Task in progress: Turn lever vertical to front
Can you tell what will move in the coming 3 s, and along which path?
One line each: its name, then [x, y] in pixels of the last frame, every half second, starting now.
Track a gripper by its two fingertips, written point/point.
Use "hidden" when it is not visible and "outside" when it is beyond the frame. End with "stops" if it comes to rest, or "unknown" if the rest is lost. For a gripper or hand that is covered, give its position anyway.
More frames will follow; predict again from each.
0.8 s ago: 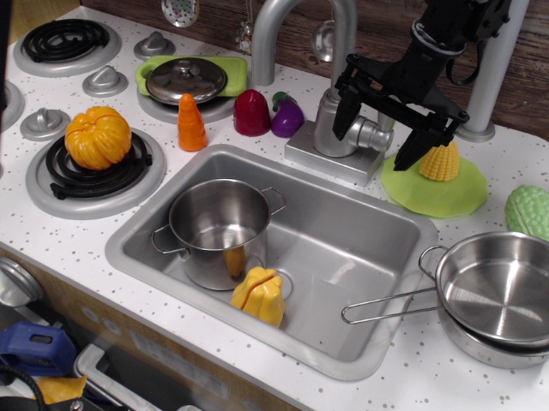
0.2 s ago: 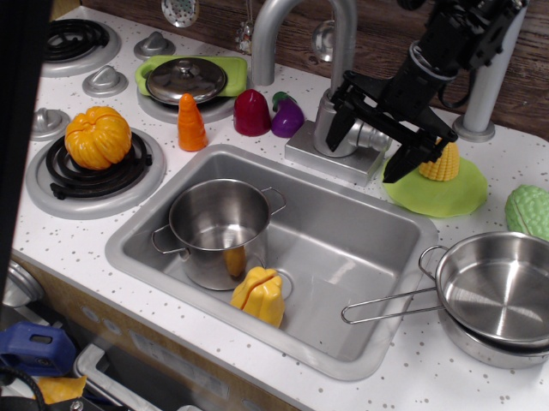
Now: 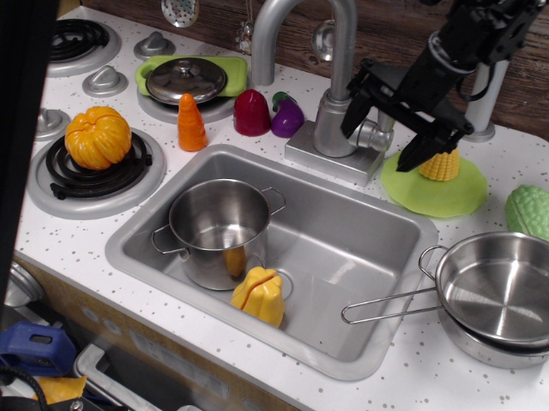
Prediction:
black robot gripper: [346, 136]/[401, 170] [350, 109]/[403, 143] [351, 103]/[397, 134] [347, 131]/[380, 152] [343, 158]/[363, 171] [333, 176]/[345, 183] [326, 185]/[336, 189]

